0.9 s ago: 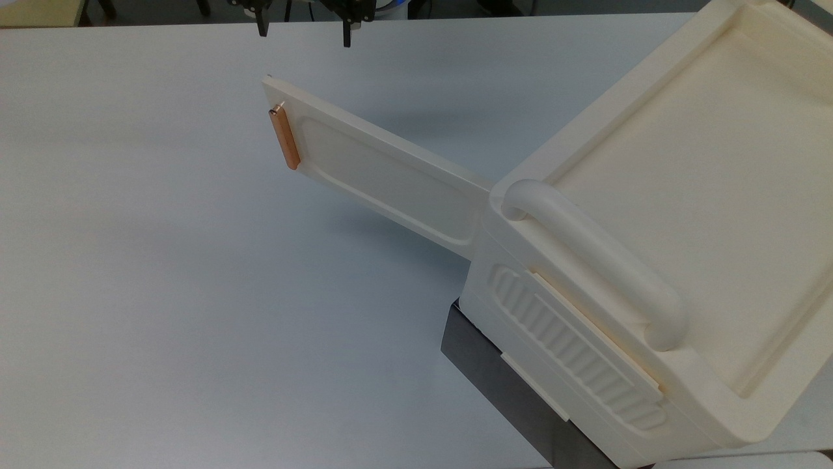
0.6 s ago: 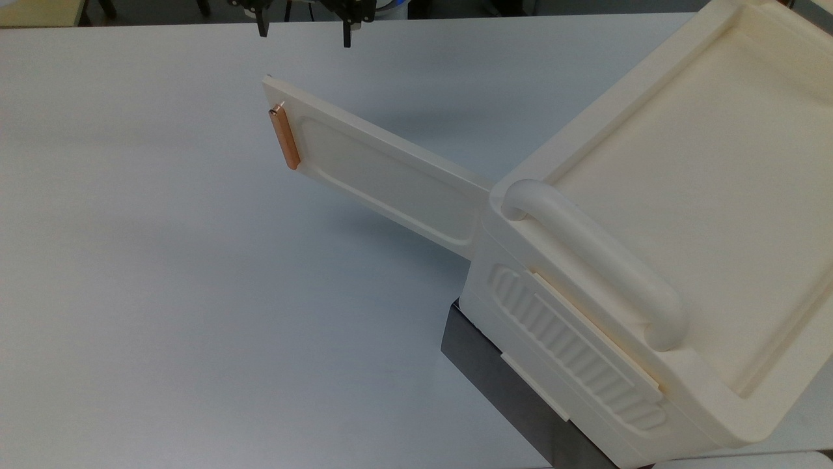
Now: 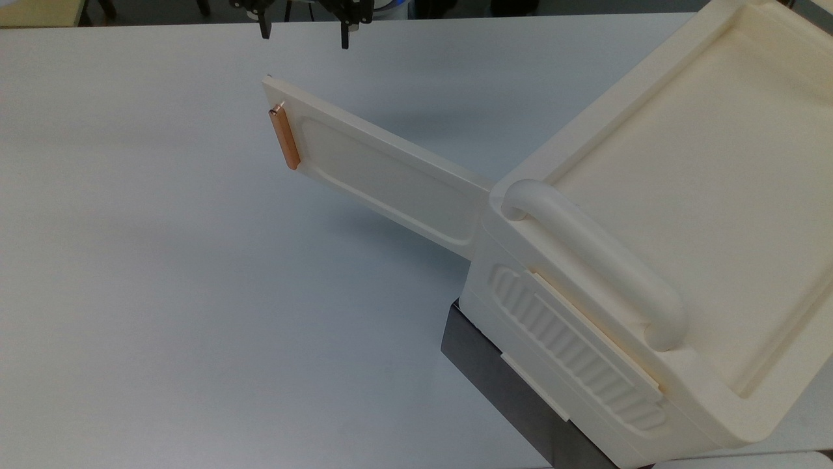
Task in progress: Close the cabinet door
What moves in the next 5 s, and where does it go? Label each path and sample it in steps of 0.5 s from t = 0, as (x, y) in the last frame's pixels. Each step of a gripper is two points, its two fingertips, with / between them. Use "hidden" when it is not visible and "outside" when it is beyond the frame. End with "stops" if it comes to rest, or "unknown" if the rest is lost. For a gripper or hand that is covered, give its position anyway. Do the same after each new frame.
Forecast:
white cabinet door with copper handle: (379, 169) (379, 169) (379, 169) (379, 169) (379, 169) (460, 133) (532, 124) (574, 123) hidden hidden hidden
gripper: (271, 36)/(343, 45) (292, 41)/(320, 44) (306, 49)/(307, 49) (250, 81)/(251, 81) (282, 125)/(282, 125) (419, 80)/(420, 80) (434, 75)/(434, 74) (496, 86)/(497, 86) (579, 115)/(580, 115) (584, 121)/(585, 121) (577, 124)/(578, 124)

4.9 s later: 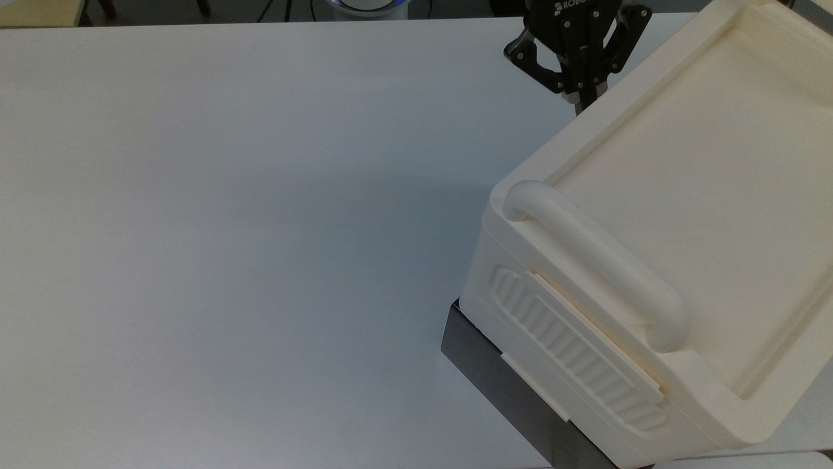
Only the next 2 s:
gripper: (587, 124)/(588, 123) (471, 121)/(472, 121) (341, 68)/(342, 68) (302, 59)/(308, 59) (280, 56)/(328, 59)

